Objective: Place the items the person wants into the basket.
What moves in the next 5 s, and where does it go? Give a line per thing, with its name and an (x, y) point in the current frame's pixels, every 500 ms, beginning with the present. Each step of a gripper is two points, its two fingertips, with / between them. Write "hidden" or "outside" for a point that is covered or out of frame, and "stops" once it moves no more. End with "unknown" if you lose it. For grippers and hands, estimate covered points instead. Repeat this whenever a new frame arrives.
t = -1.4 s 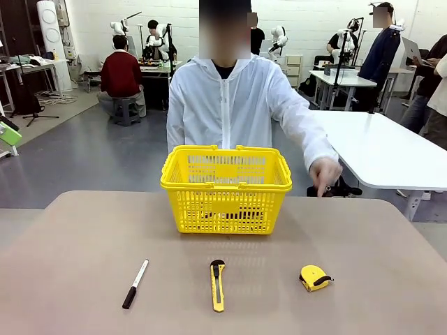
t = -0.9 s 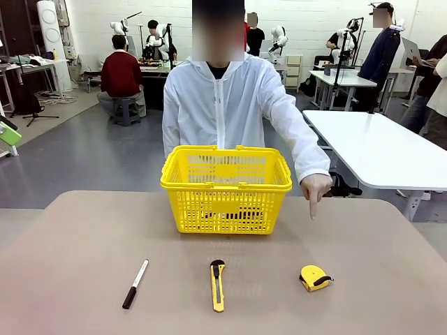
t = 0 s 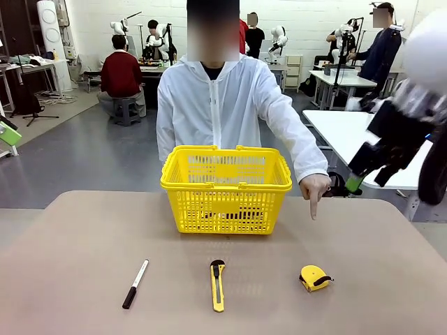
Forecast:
yellow tape measure: (315, 278) (315, 278) (315, 278) (315, 278) (315, 278) (315, 278) (315, 278) (316, 277) (326, 248) (319, 186) (266, 135)
robot's right gripper: (377, 189)/(349, 193) (363, 218)/(334, 226) (363, 218)/(334, 226) (356, 237)/(326, 245) (337, 268)/(308, 275) (332, 274)/(304, 285) (326, 280)/(305, 289) (319, 282)/(311, 286) (332, 260)/(313, 270) (337, 165)/(317, 175) (268, 135)/(256, 145)

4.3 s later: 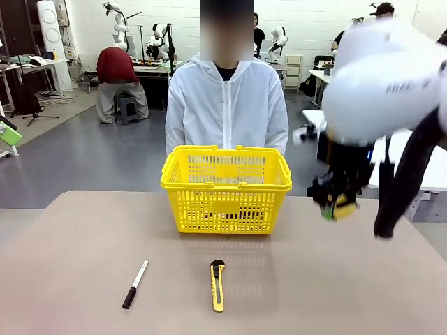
yellow tape measure: (340, 207) (287, 156) (246, 150) (233, 176) (222, 194) (207, 207) (198, 215) stops
robot's right gripper: (348, 205)/(327, 216) (292, 133)/(278, 145) (247, 150)/(237, 158) (239, 181)/(229, 189) (238, 182)/(226, 193) (240, 180)/(227, 191) (244, 164)/(230, 176) (321, 131)/(298, 139) (442, 166)/(425, 175) outside outside

